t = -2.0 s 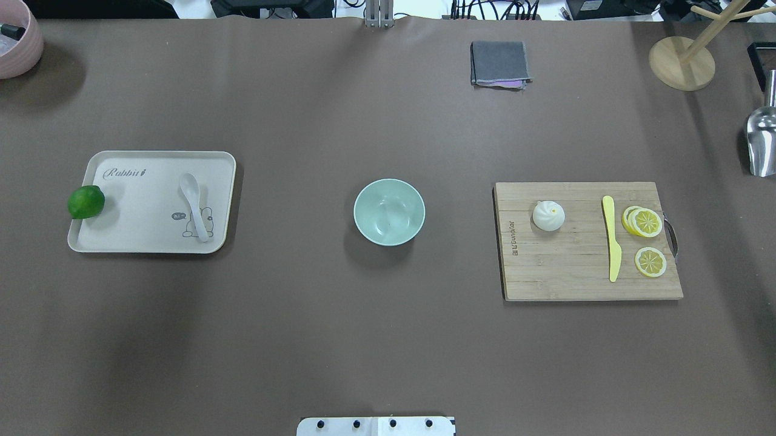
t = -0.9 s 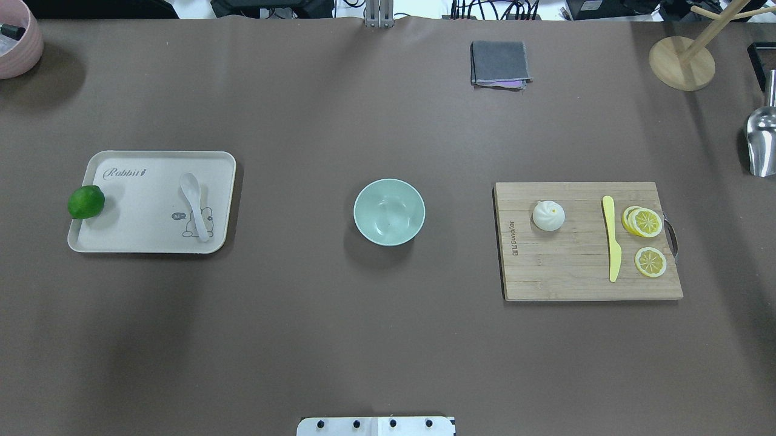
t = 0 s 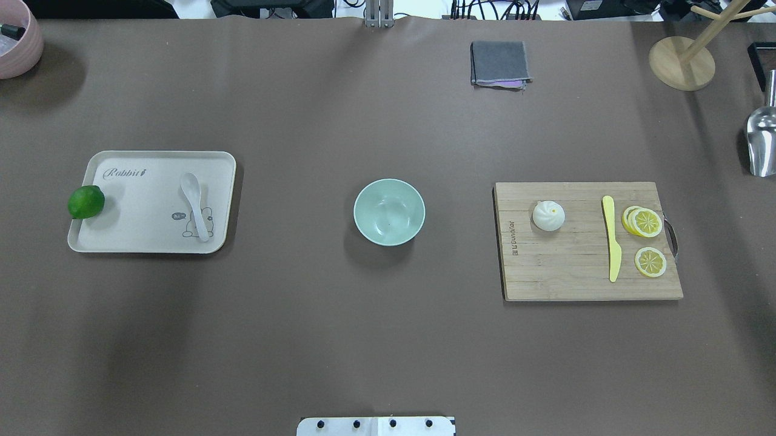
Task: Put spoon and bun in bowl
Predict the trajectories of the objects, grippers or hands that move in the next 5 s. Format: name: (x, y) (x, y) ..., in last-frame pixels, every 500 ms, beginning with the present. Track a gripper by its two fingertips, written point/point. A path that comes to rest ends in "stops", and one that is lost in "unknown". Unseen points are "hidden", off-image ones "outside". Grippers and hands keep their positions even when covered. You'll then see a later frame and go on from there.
robot's left gripper: outside outside outside outside outside outside outside/(4, 126) (56, 116)/(101, 116) (143, 163)/(188, 159) (167, 194)/(212, 191) (175, 204)/(210, 202)
robot's right gripper: outside outside outside outside outside outside outside outside outside (748, 140)/outside (720, 136)/(766, 138)

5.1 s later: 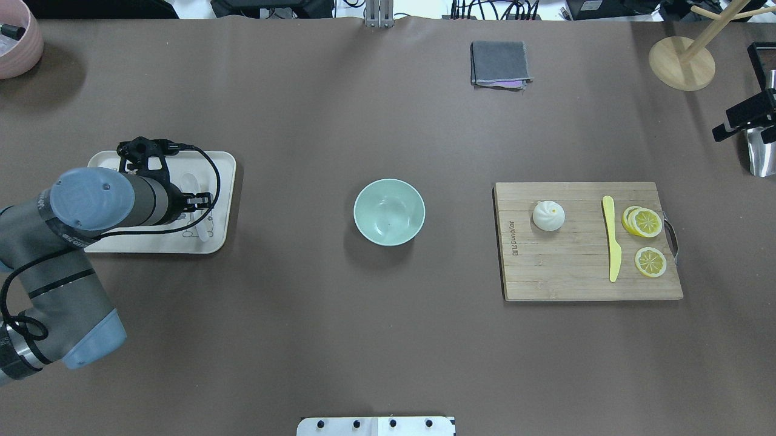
white ceramic spoon: (194, 205) (198, 203) (201, 200) (224, 179) (256, 153) (286, 140) (318, 149) (347, 169) (369, 199) (387, 225) (387, 226)
white steamed bun: (548, 216) (548, 216) (548, 216) (548, 216) (548, 216) (548, 216) (548, 216) (540, 208) (520, 189) (500, 173) (476, 175)
robot's left gripper: (178, 205)/(208, 203) (186, 204)/(213, 203) (202, 201)/(208, 201) (199, 182)/(202, 182) (240, 152)/(243, 151) (284, 139)/(287, 139) (319, 153)/(322, 152) (351, 162)/(354, 161) (376, 199)/(379, 199) (386, 225)/(388, 225) (369, 216)/(392, 212)
robot's right gripper: (717, 136)/(762, 137) (711, 135)/(757, 137) (710, 133)/(755, 136) (684, 134)/(731, 138) (583, 162)/(631, 164) (530, 204)/(575, 204) (529, 215)/(567, 215) (536, 206)/(552, 206) (514, 180)/(525, 181) (500, 173)/(506, 173) (490, 172)/(496, 172)

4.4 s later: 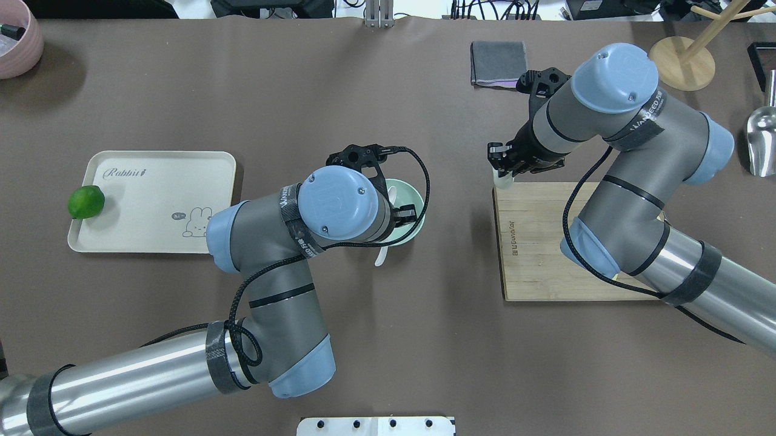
white steamed bun: (503, 173) (480, 174) (456, 176) (430, 187) (404, 198) (391, 205) stops
robot's left gripper: (385, 223)/(387, 223) (375, 220)/(390, 217) (306, 179)/(354, 177) (199, 128)/(249, 136) (116, 100)/(168, 113) (91, 97)/(143, 111) (49, 109)/(103, 122) outside outside outside outside
robot's right gripper: (501, 173)/(508, 174) (493, 172)/(499, 173) (455, 173)/(462, 173) (406, 193)/(413, 193) (374, 194)/(389, 195) (380, 176)/(428, 178) (512, 166)/(560, 153) (659, 127)/(710, 113) outside outside outside

